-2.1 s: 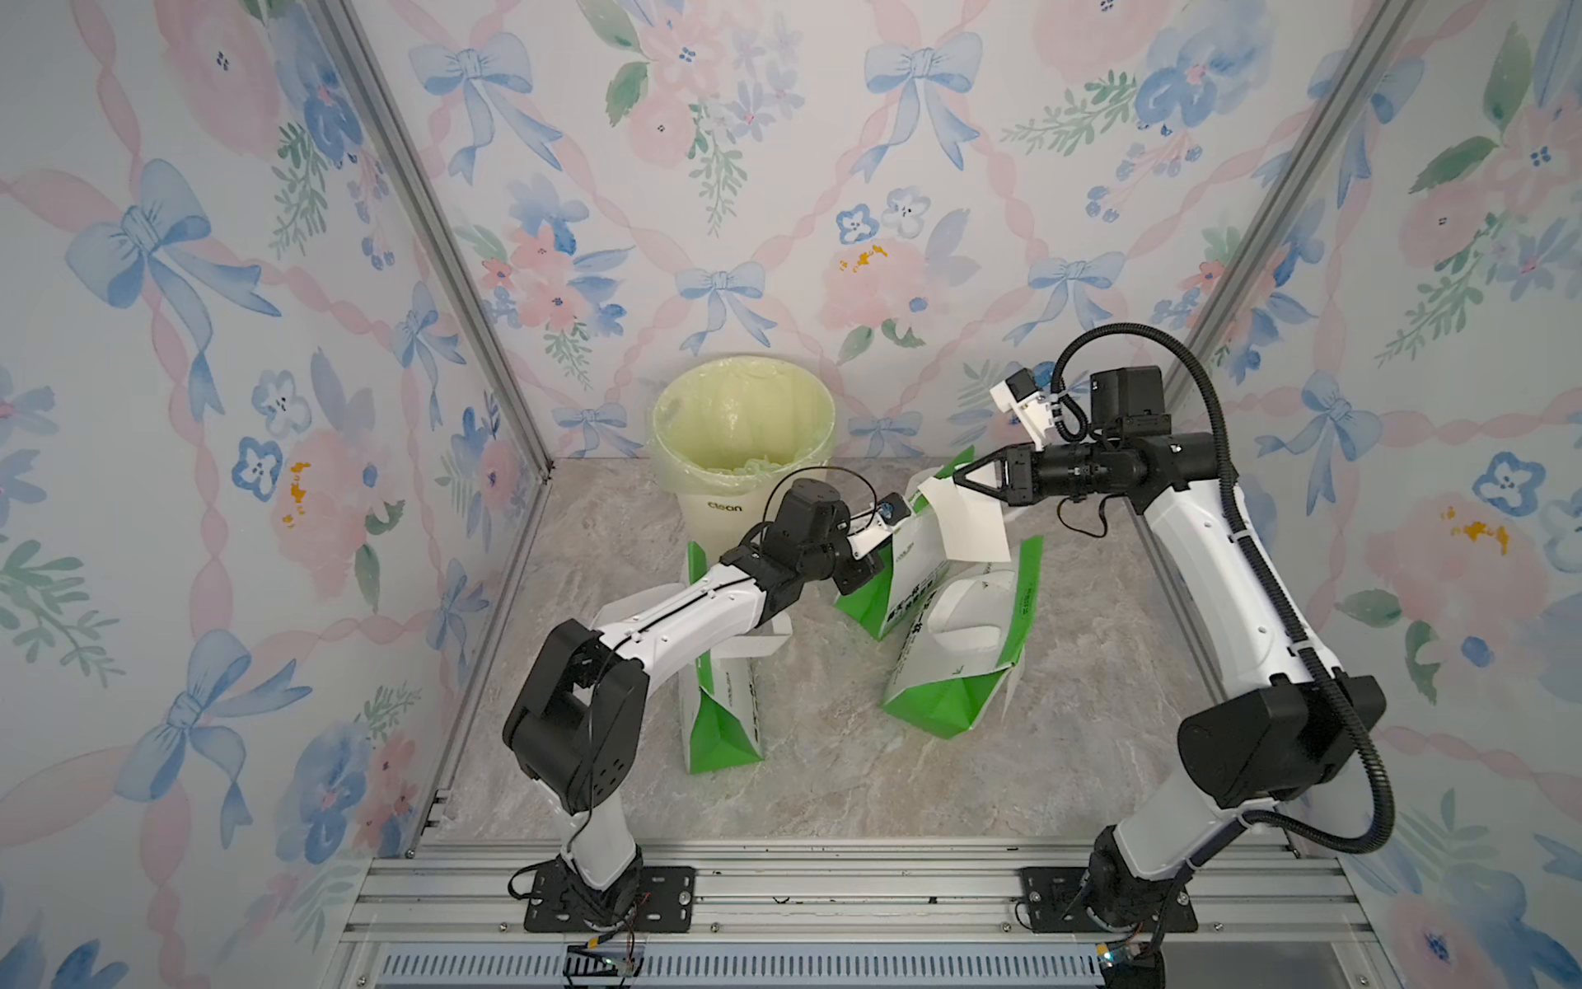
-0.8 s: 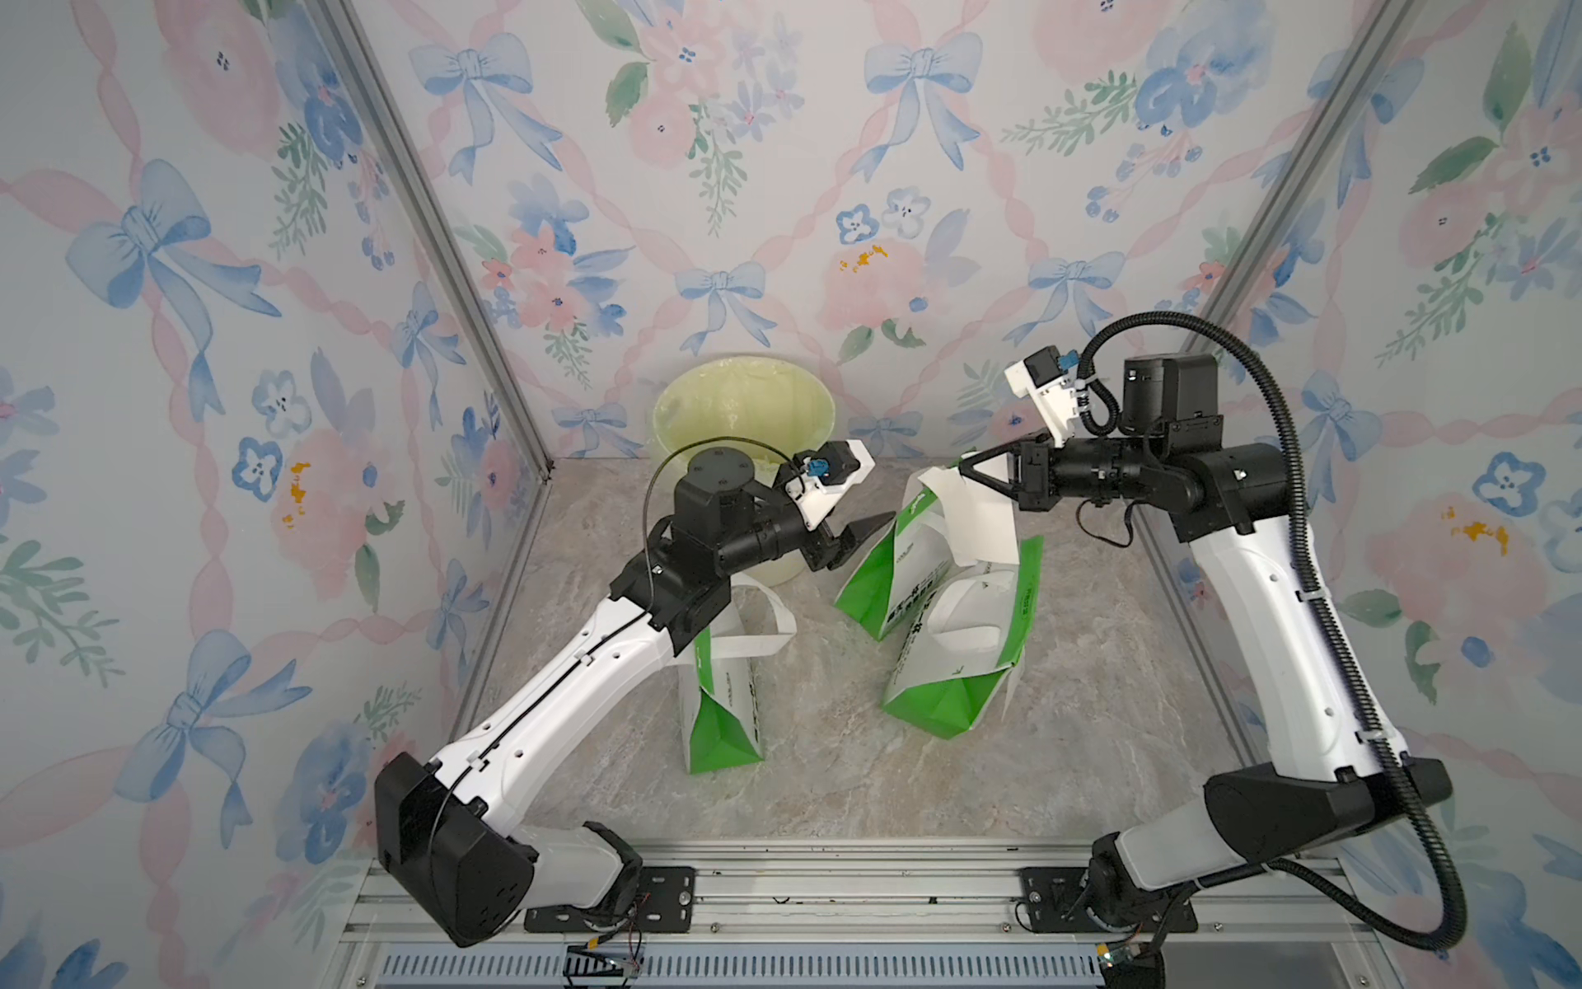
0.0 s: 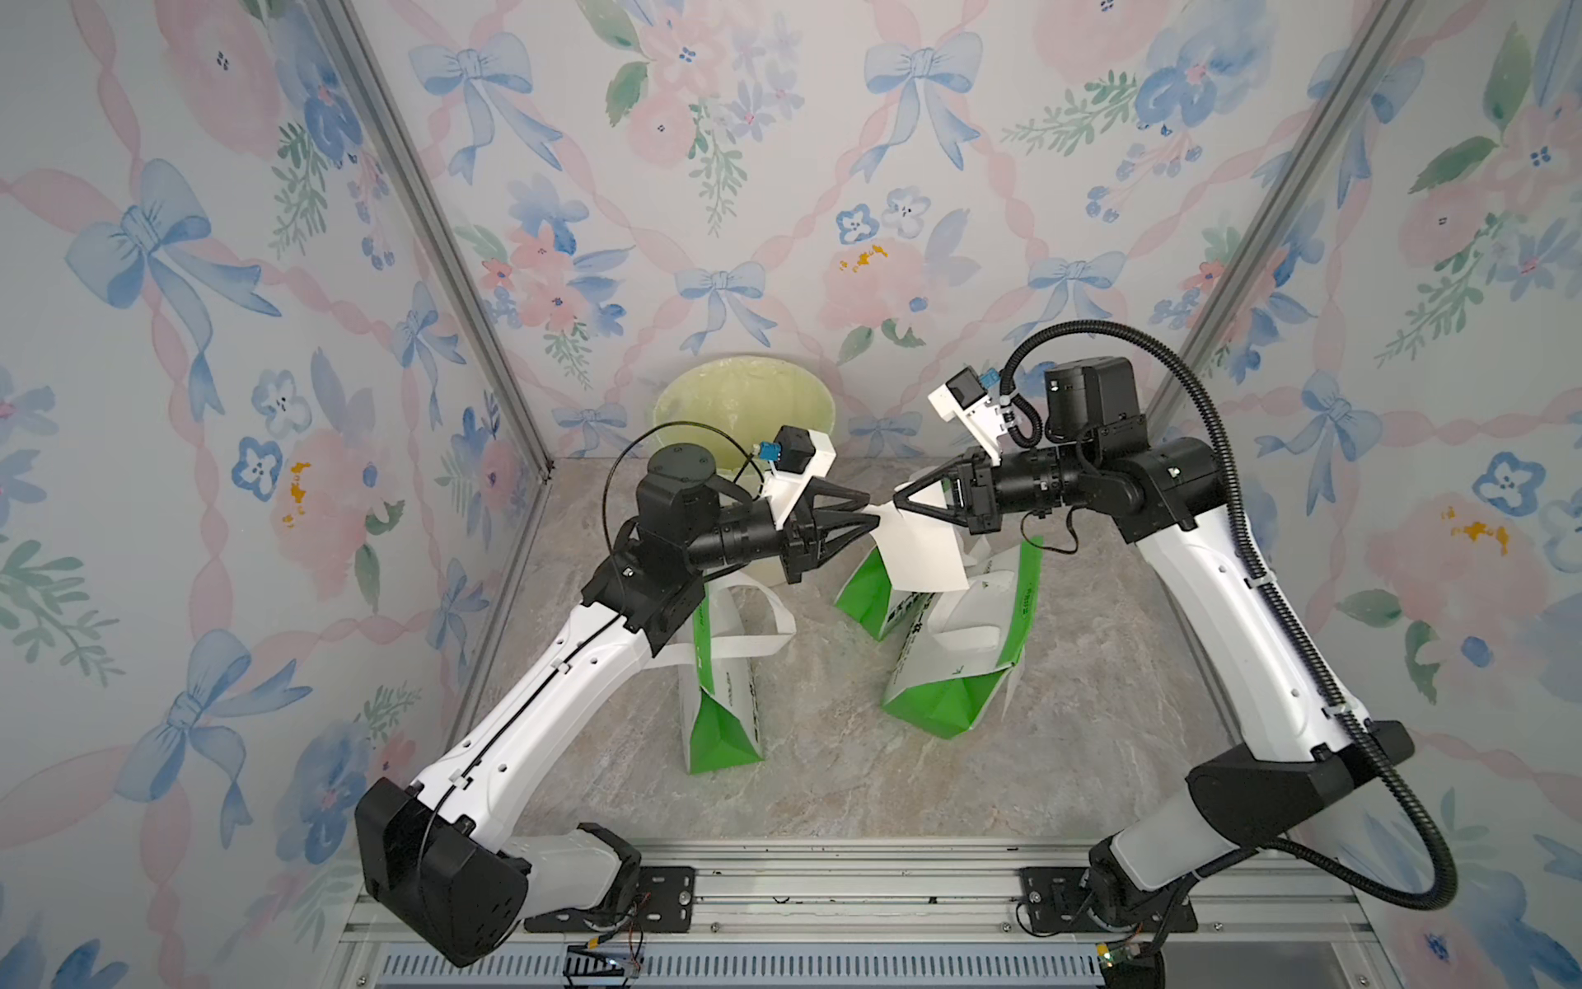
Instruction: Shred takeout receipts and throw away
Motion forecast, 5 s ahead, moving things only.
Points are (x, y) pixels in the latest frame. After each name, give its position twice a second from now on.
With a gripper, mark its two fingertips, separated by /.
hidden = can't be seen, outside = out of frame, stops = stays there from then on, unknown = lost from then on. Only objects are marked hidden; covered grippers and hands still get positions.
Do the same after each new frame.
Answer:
white paper receipt: (922, 546) (910, 539) (900, 519) (897, 513) (888, 497) (864, 452) (840, 408) (819, 401) (853, 403) (852, 411) (845, 416)
robot's left gripper: (868, 501)/(876, 521) (874, 511)/(875, 512) (868, 521)/(868, 521) (870, 521)/(871, 522) (845, 474)/(846, 475) (806, 436)/(807, 436) (788, 418)/(788, 417) (736, 398)/(737, 398) (726, 406)/(748, 398) (760, 371)/(787, 375) (809, 413)/(835, 426)
robot's right gripper: (893, 501)/(893, 501) (883, 495)/(883, 495) (875, 471)/(875, 471) (879, 464)/(879, 464) (886, 453)/(886, 453) (906, 408)/(906, 408) (837, 339)/(837, 339) (829, 340)/(829, 340) (847, 347)/(847, 347) (841, 359)/(841, 359) (835, 360)/(835, 360)

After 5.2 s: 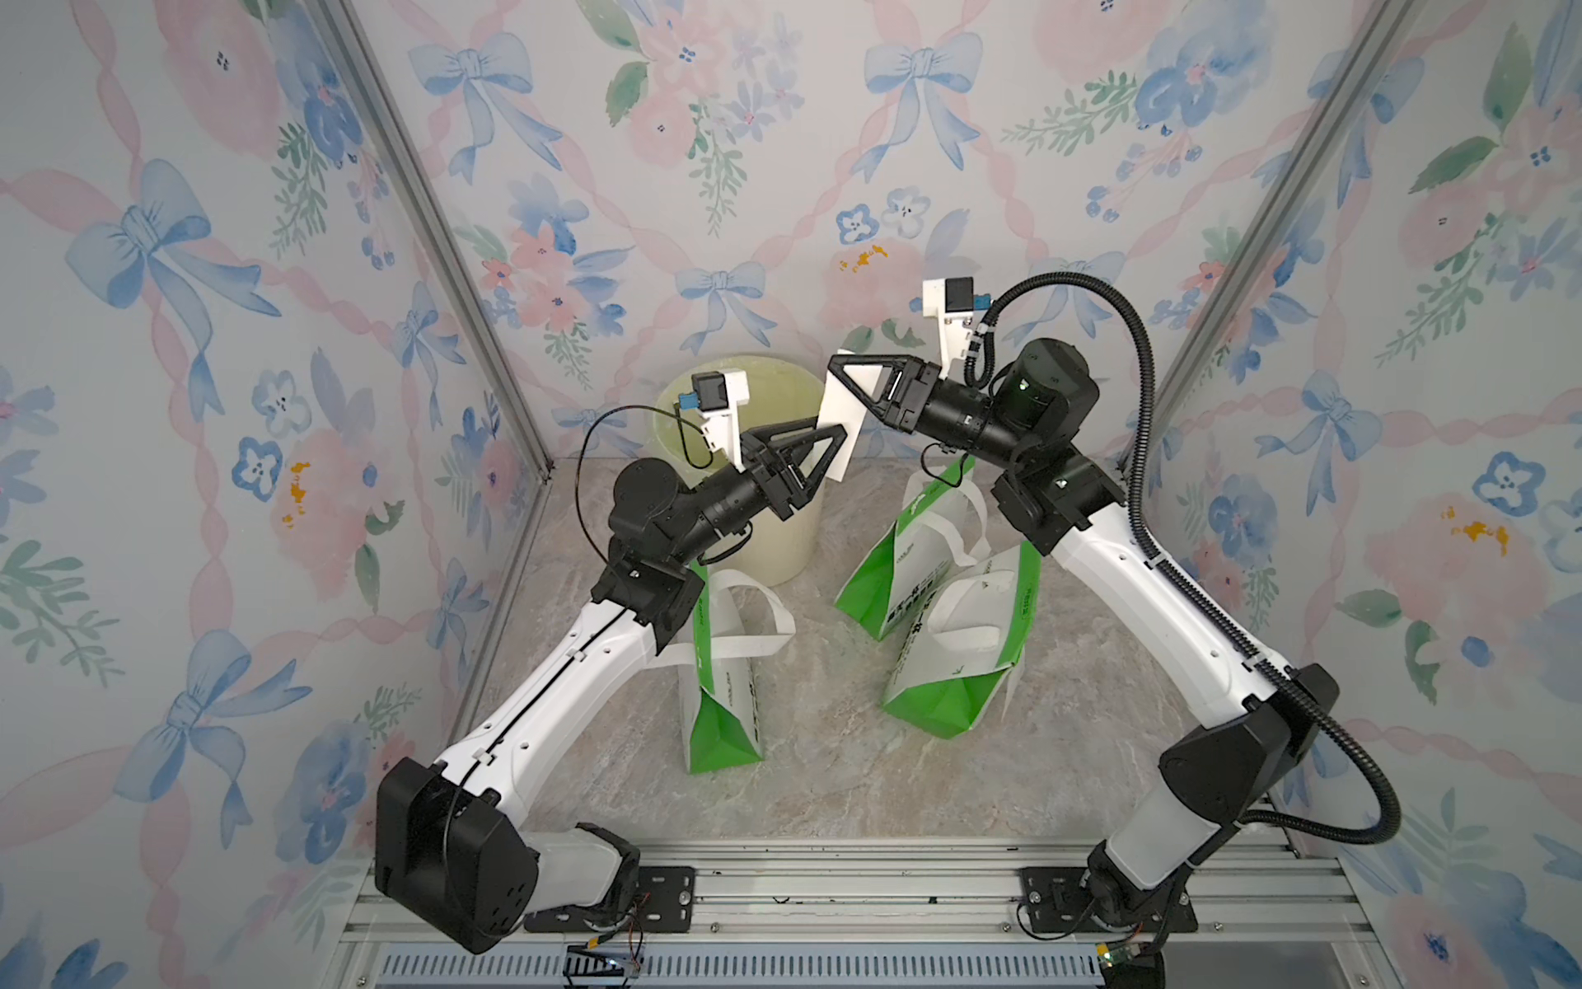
white paper receipt: (843, 418) (840, 423) (840, 445) (859, 498) (873, 532) (870, 539) (868, 538) (869, 532) (890, 515) (908, 491) (890, 469)
robot's left gripper: (825, 423)/(843, 432) (836, 424)/(837, 425) (834, 456)/(835, 456) (852, 516)/(852, 517) (863, 540)/(863, 541) (863, 542)/(864, 543) (861, 543)/(861, 544) (856, 534)/(856, 535) (845, 526)/(845, 527) (811, 450)/(811, 451) (749, 402)/(772, 409)
robot's right gripper: (831, 362)/(831, 362) (829, 368)/(829, 368) (884, 422)/(913, 406) (884, 531)/(917, 476) (865, 555)/(879, 513) (863, 548)/(869, 529) (857, 539)/(857, 538) (856, 526)/(856, 526) (876, 496)/(876, 496) (888, 461)/(888, 461) (907, 446)/(907, 446)

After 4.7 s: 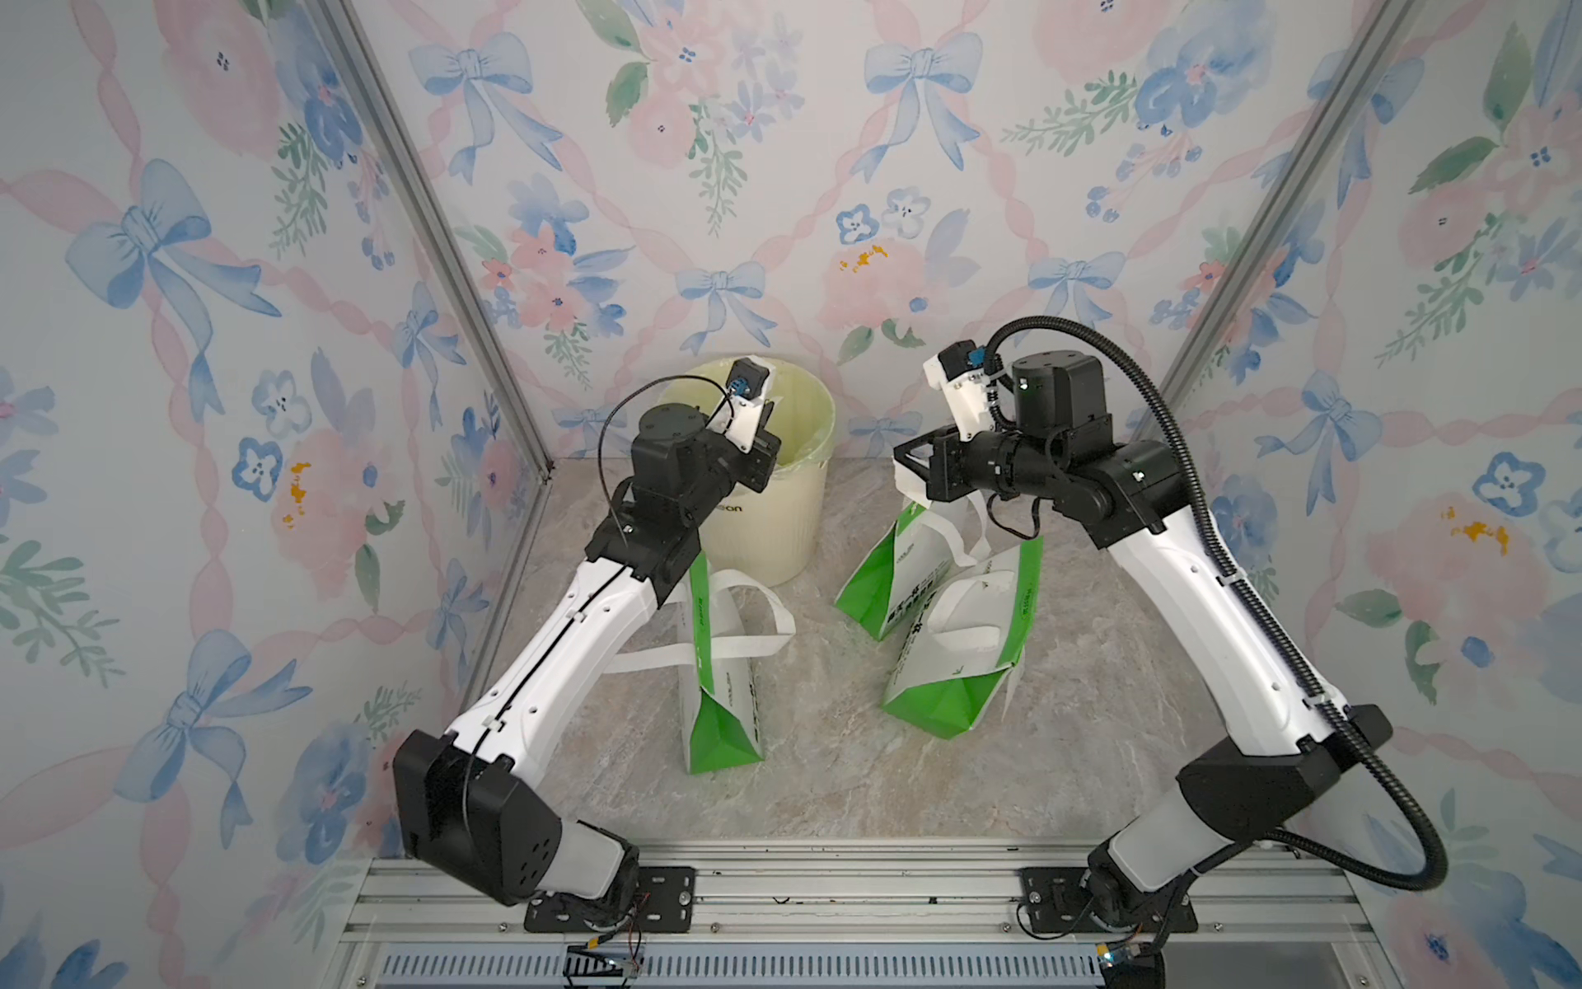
white paper receipt: (912, 480) (875, 461) (853, 450) hidden hidden hidden hidden hidden hidden hidden hidden
white paper receipt: (974, 606) (974, 606) (974, 606) (974, 606) (974, 606) (974, 606) (974, 606) (972, 603) (990, 605) (1009, 607) (1014, 607)
robot's left gripper: (770, 406)/(771, 406) (740, 393)/(777, 402) (680, 391)/(731, 400) (672, 459)/(719, 470) (864, 517)/(897, 555) (960, 665)/(978, 717) (967, 657)/(984, 693) (983, 649)/(990, 661) (984, 631)/(984, 632) (978, 621)/(978, 622) (975, 620)/(976, 620)
robot's right gripper: (896, 450)/(896, 450) (902, 445)/(902, 445) (790, 403)/(790, 403) (759, 411)/(781, 401) (905, 416)/(934, 401) (1026, 546)/(1061, 536) (1042, 579)/(1077, 573) (1059, 608)/(1100, 604) (1024, 609)/(1065, 583) (1011, 706)/(1042, 649) (987, 690)/(1020, 632)

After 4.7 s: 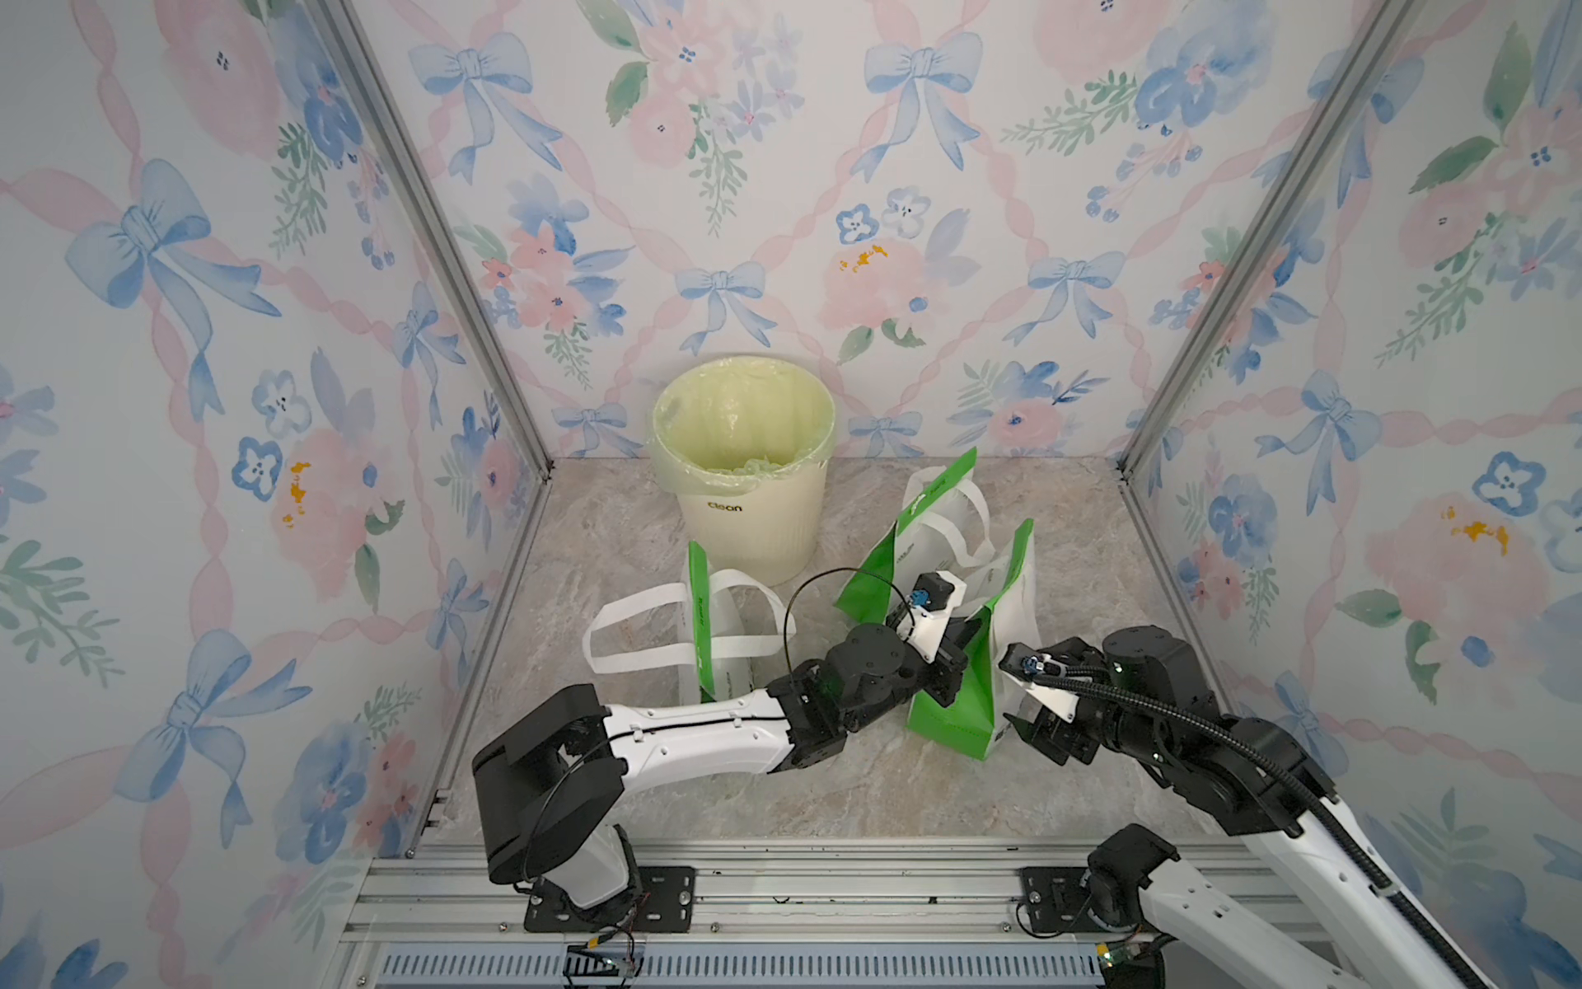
white paper receipt: (1016, 608) (1012, 606) (1011, 606) (1016, 603) (1021, 601) (1027, 590) (1037, 581) (1048, 571) (1054, 561) (1047, 559) (1041, 559)
robot's left gripper: (978, 622)/(978, 622) (973, 622)/(974, 622) (973, 623)/(974, 624) (972, 624)/(973, 624) (972, 627)/(973, 628) (966, 631)/(967, 632) (966, 630)/(967, 631) (963, 630)/(964, 631) (955, 636)/(966, 650) (931, 647)/(951, 686) (930, 659)/(946, 707)
robot's right gripper: (1003, 713)/(1032, 655) (990, 675)/(1026, 618) (1000, 660)/(1031, 617) (1020, 635)/(1031, 620) (1023, 622)/(1023, 622) (1033, 591)/(1033, 591) (1038, 606)/(1038, 605) (1069, 575)/(1069, 575) (1066, 568)/(1066, 568) stops

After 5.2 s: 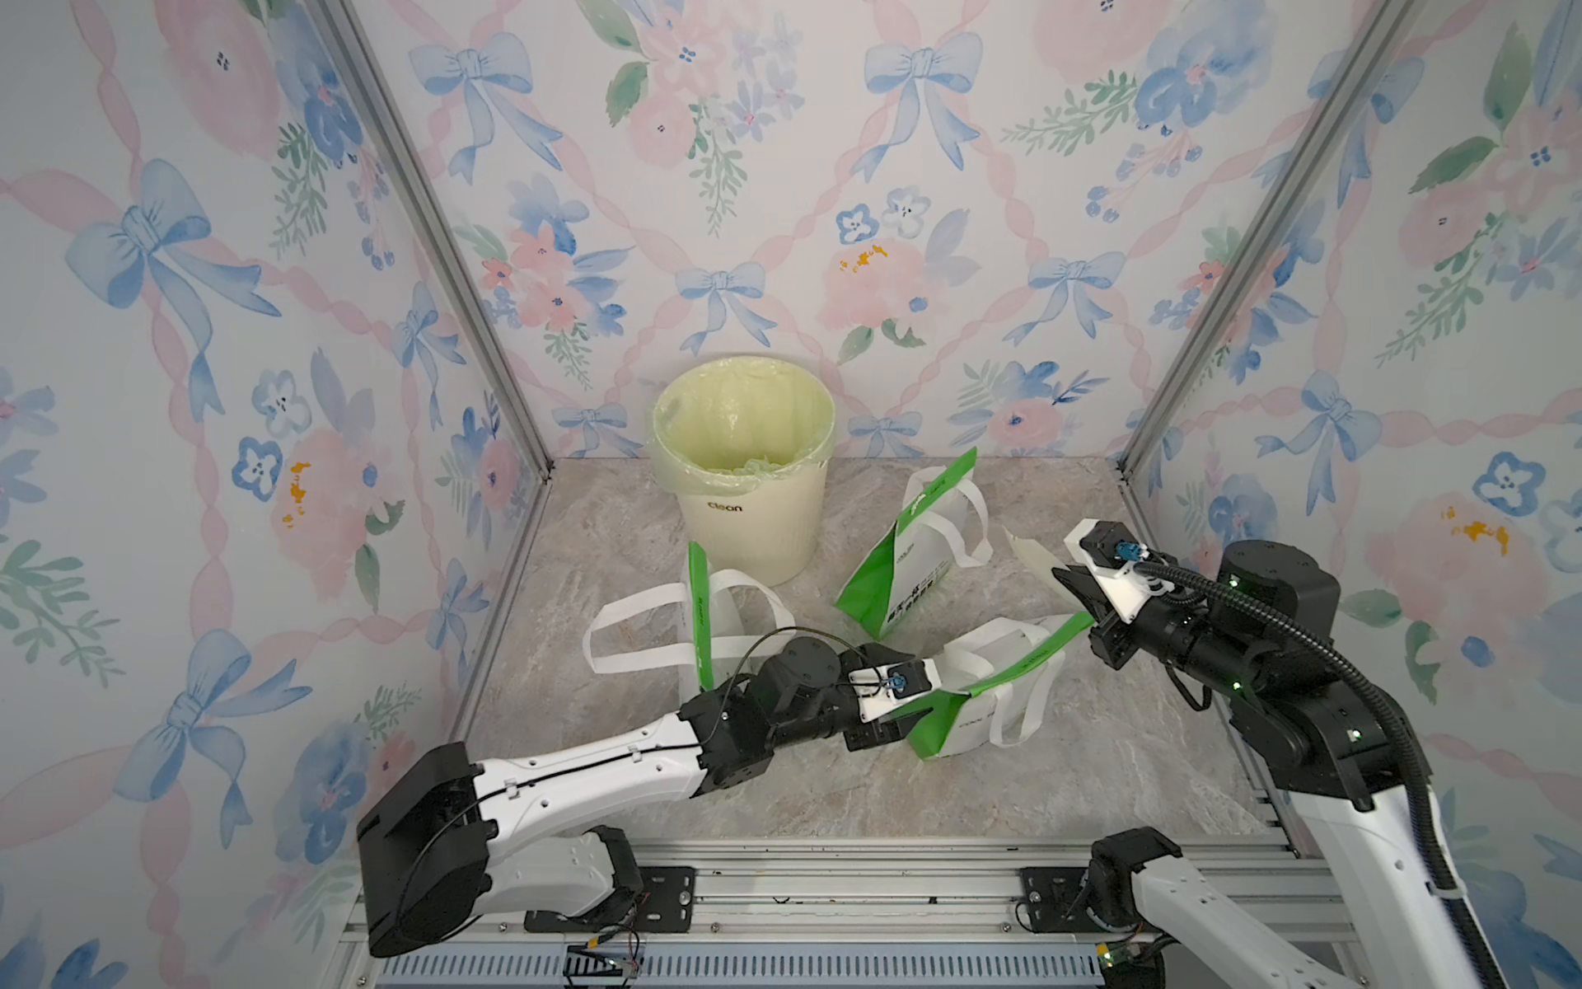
white paper receipt: (1038, 559) (952, 566) (911, 574) (887, 577) (887, 576) (890, 579) (892, 581) (891, 578) (888, 572) (883, 562) (876, 560)
robot's left gripper: (913, 660)/(928, 709) (859, 488)/(893, 539) (881, 515)/(899, 568) (887, 549)/(887, 550) (875, 540)/(876, 541) (874, 546)/(874, 547) (873, 540)/(873, 542) (873, 533)/(878, 547) (875, 529)/(876, 529) stops
robot's right gripper: (1051, 570)/(1051, 570) (958, 561)/(958, 561) (908, 568)/(908, 567) (893, 567)/(893, 566) (897, 576)/(906, 548) (897, 548)/(899, 541) (896, 548)/(896, 548) (887, 549)/(887, 549) stops

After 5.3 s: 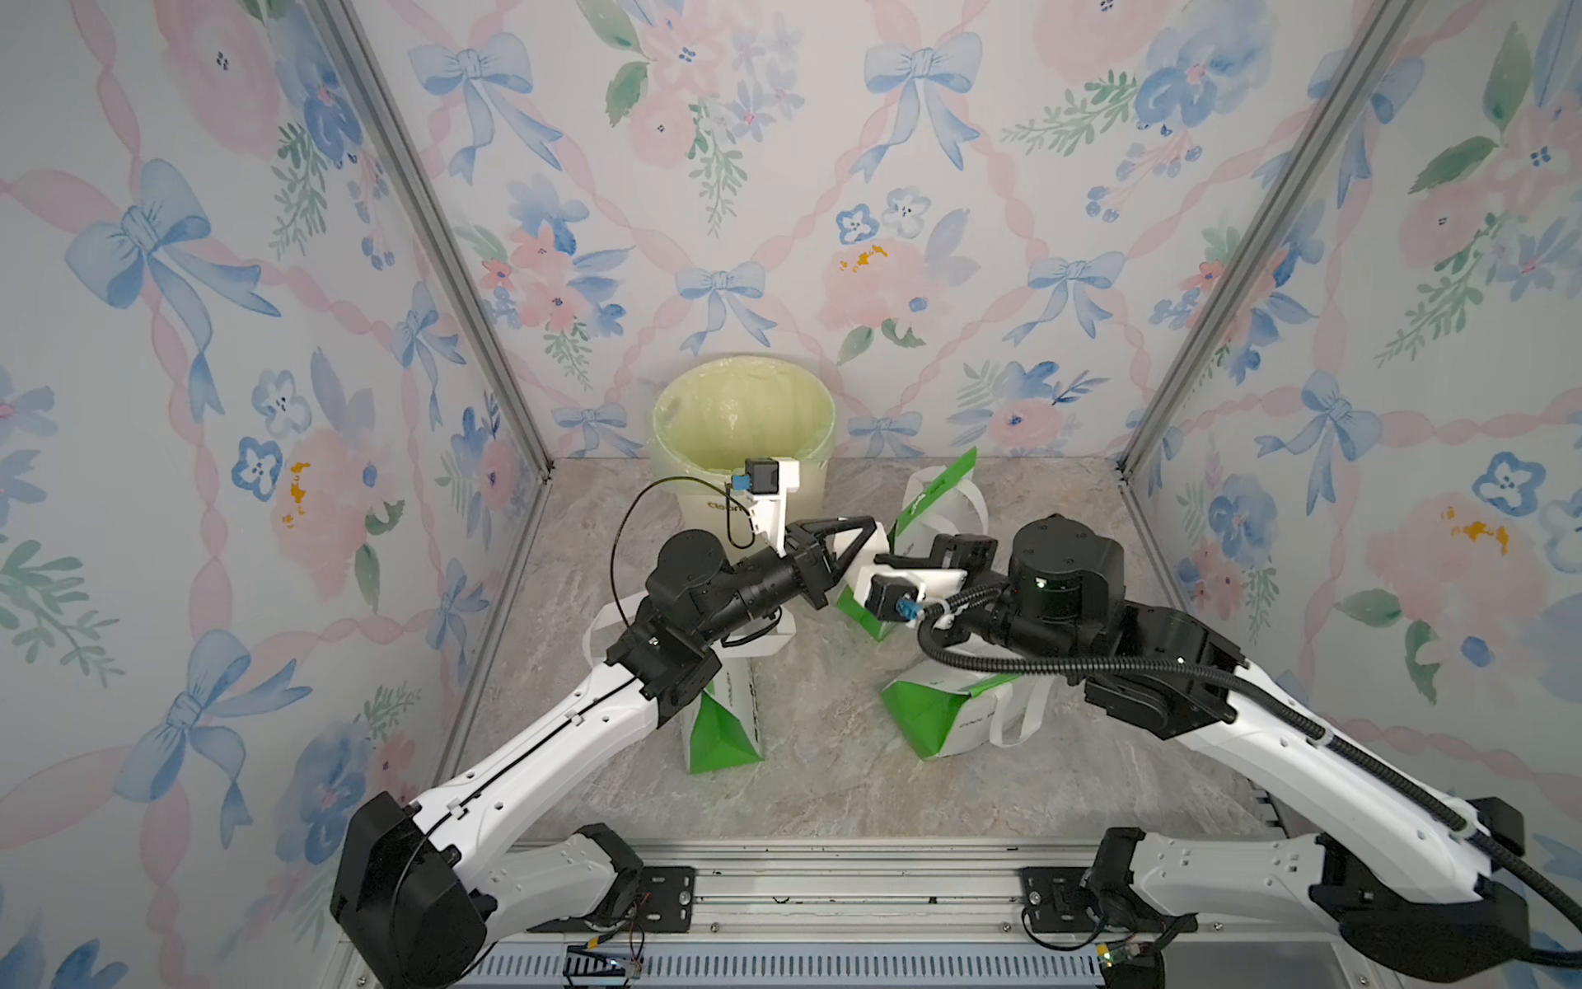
white paper receipt: (870, 561) (896, 577) (908, 562) (918, 542) (911, 536) (905, 525) (899, 508) (894, 494) (892, 496) (888, 505) (885, 512)
robot's left gripper: (872, 523)/(872, 523) (853, 511)/(854, 511) (852, 512)/(853, 512) (793, 411)/(794, 411) (735, 388)/(751, 386) (732, 371)/(764, 370) (813, 439)/(836, 460) (860, 485)/(871, 504) (869, 491)/(874, 497) (869, 488)/(869, 488) (873, 520)/(873, 521)
robot's right gripper: (876, 554)/(876, 554) (855, 598)/(855, 597) (905, 525)/(905, 525) (898, 487)/(898, 487) (899, 485)/(899, 484) (901, 480)/(901, 480) (895, 455)/(895, 455) (905, 439)/(905, 439) (898, 443)/(898, 442) (888, 458)/(894, 449) (916, 517)/(943, 474)

